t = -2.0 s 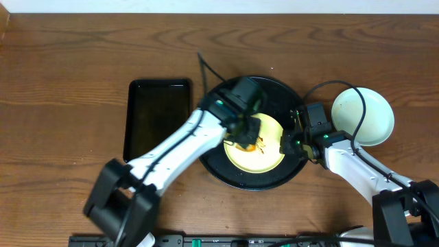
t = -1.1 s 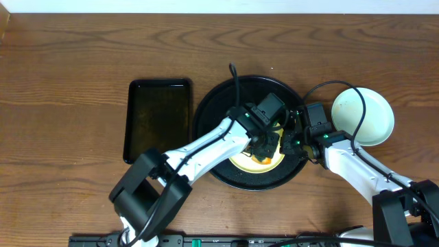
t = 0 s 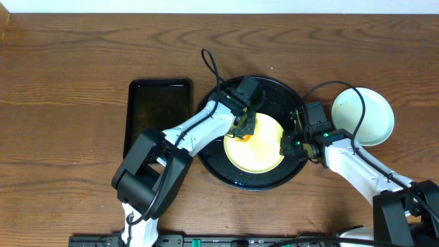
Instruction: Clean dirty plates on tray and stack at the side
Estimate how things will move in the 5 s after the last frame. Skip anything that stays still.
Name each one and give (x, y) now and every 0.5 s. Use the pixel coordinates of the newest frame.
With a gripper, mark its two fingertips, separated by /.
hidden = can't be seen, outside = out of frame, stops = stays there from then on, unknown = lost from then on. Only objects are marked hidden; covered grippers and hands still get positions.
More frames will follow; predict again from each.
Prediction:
green and orange sponge: (245, 131) (230, 121) (190, 115) (169, 116) (160, 123) stops
yellow plate: (254, 143) (256, 145) (256, 145) (256, 145) (256, 145) (256, 145) (256, 145) (254, 143) (266, 128) (279, 112) (269, 112)
robot's left gripper: (238, 128)/(239, 128) (224, 115)/(226, 115) (174, 102)/(175, 101) (167, 121)/(168, 120) (152, 125)/(153, 124) (150, 123)/(162, 120) (142, 112)/(160, 108) (144, 118)/(161, 113) stops
robot's right gripper: (286, 145)/(286, 145) (286, 146)/(288, 147) (284, 146)/(290, 147) (284, 146)/(289, 147) (284, 146)/(288, 147) (284, 146)/(289, 147) (283, 146)/(289, 147) (283, 141)/(283, 141) (297, 112)/(297, 112) (309, 97)/(309, 97) (288, 94)/(288, 94)

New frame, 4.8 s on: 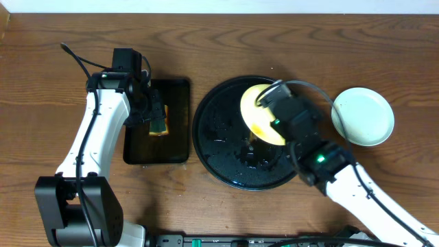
yellow plate: (269, 115) (270, 107) (314, 99) (353, 95) (364, 108) (362, 115) stops
robot's left gripper: (144, 119)/(161, 114) (144, 119)/(161, 114) (144, 119)/(161, 114) (144, 119)/(161, 114) (144, 119)/(162, 114) (147, 107)/(168, 103) (145, 131)/(173, 128) (135, 146)/(165, 145) stops
robot's right gripper: (293, 97)/(293, 97) (293, 93)/(293, 93) (327, 93)/(327, 93) (395, 107)/(395, 107) (389, 114)/(400, 121) (337, 102)/(357, 106) (309, 129)/(341, 130) (321, 134)/(358, 132) (322, 141)/(360, 139) (321, 151)/(358, 149) (325, 136)/(367, 130)

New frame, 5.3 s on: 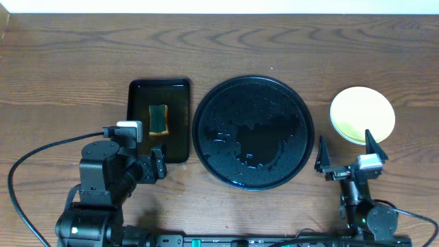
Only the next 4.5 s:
robot's left gripper: (132, 147)/(163, 146) (132, 147)/(163, 146) (132, 147)/(163, 146) (130, 151)/(161, 150) (126, 146)/(155, 145) (127, 140)/(157, 141) stops
robot's right gripper: (322, 136)/(363, 131) (316, 143)/(354, 138) stops

